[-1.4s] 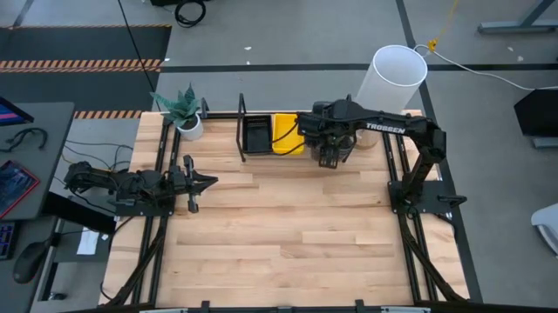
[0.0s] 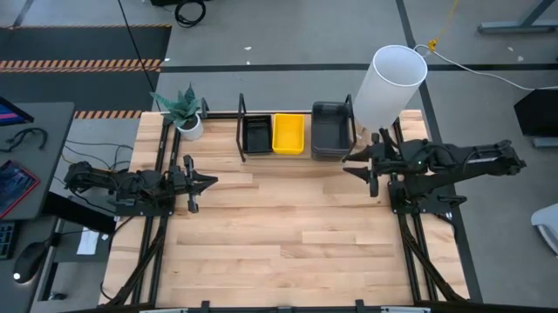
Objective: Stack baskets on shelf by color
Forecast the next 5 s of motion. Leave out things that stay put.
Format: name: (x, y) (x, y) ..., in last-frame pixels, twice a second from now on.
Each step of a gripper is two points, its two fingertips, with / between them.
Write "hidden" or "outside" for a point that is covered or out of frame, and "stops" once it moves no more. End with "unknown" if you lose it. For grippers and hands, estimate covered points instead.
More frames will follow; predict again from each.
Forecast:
robot's right gripper: (344, 169)/(344, 160) (349, 174)/(349, 165) (351, 178)/(350, 169) (354, 172)/(353, 164) stops

